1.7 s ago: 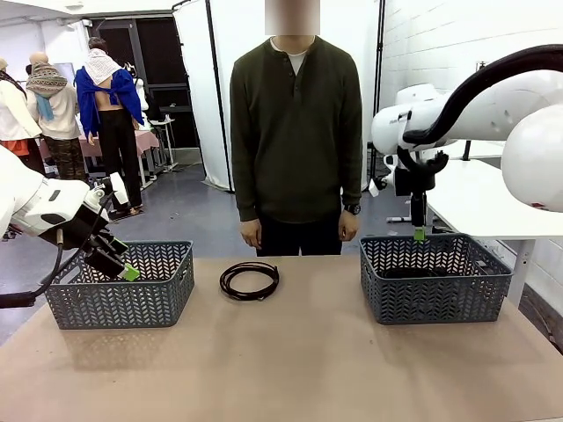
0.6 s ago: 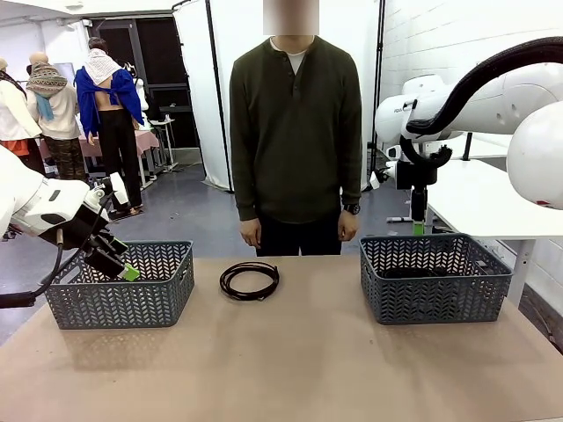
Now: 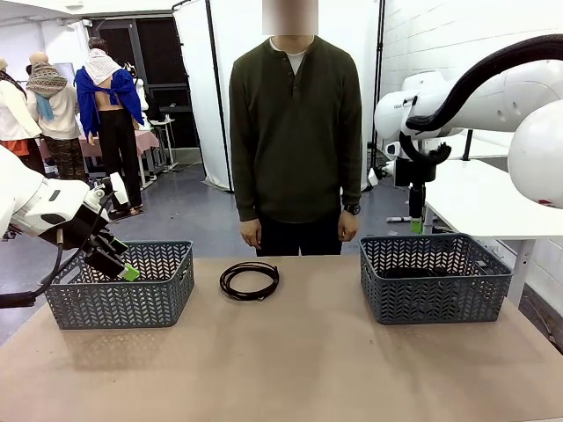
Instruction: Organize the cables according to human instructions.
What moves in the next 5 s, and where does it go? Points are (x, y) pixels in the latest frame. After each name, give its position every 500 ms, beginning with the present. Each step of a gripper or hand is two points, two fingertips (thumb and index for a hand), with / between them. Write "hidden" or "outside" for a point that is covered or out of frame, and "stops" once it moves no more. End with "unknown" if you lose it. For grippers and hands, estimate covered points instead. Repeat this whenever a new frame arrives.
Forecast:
hand on the left: (259, 244)/(259, 249) (259, 244)/(259, 249) (259, 244)/(259, 249) (258, 244)/(259, 249) (256, 244)/(256, 249) (254, 243)/(254, 249) (251, 243)/(252, 249) (239, 244)/(240, 250) (224, 246)/(225, 252) (234, 251)/(235, 256) (244, 248)/(244, 253)
hand on the right: (339, 236)/(340, 240) (339, 236)/(340, 240) (339, 236)/(340, 241) (337, 236)/(339, 241) (337, 238)/(339, 242) (354, 233)/(360, 239) (376, 227)/(387, 234) (381, 226)/(396, 235) (381, 225)/(398, 235) stops
robot's right gripper: (419, 221)/(416, 232) (399, 198)/(393, 208) (393, 209)/(383, 222) (388, 241)/(379, 259) (384, 247)/(375, 266) (384, 247)/(376, 265) (384, 247)/(376, 265) (384, 247)/(376, 265) (384, 247)/(376, 265) (384, 247)/(376, 265) (371, 242)/(358, 258)

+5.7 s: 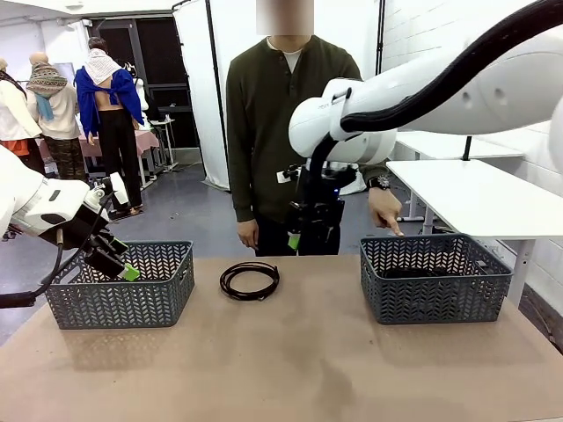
robot's right gripper: (323, 241)/(295, 247) (310, 246)/(280, 250) (311, 243)/(281, 248) (311, 243)/(280, 248) (303, 244)/(268, 244) (297, 252)/(263, 251) (301, 263)/(269, 260) (300, 266)/(268, 262) (300, 266)/(268, 263) (299, 272)/(267, 268) (298, 279)/(267, 274)

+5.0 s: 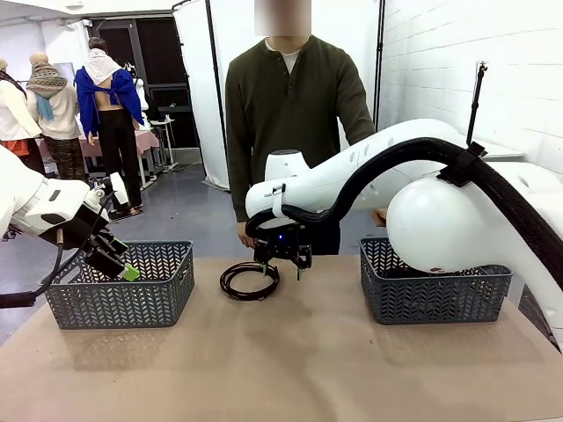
coiled black cable: (250, 280) (250, 280) (250, 280) (250, 280) (250, 280) (254, 280) (259, 274) (260, 259) (266, 245) (296, 235) (316, 233)
hand on the right: (384, 225)/(403, 236) (384, 225)/(403, 236) (384, 225)/(403, 236) (384, 225)/(403, 236) (384, 225)/(403, 236) (384, 225)/(403, 236) (378, 226)/(394, 236) (361, 230)/(371, 237) (345, 233)/(350, 237) (339, 234)/(342, 238) (338, 235)/(340, 239)
robot's right gripper: (298, 279)/(267, 274) (297, 281)/(267, 276) (300, 284)/(271, 279) (302, 287)/(272, 283) (302, 290)/(272, 286) (293, 288)/(275, 285) (287, 285)/(283, 284) (288, 275)/(284, 275) (295, 244)/(290, 244) (319, 225)/(315, 226) (335, 222)/(333, 223)

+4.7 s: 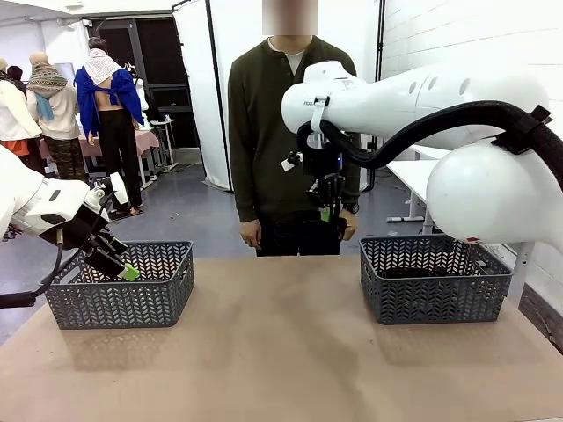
coiled black cable: (311, 232) (320, 234) (331, 229) (351, 224) (382, 219) (402, 223) (415, 234) (423, 240) (422, 238) (421, 249) (413, 275)
robot's right gripper: (328, 219)/(325, 221) (335, 221)/(333, 223) (335, 220)/(332, 222) (365, 207)/(363, 209) (394, 200)/(393, 201) (402, 209)/(402, 211) (410, 219)/(411, 221) (415, 226)/(416, 228) (414, 223)/(415, 225) (414, 226)/(415, 229) (414, 220)/(419, 229)

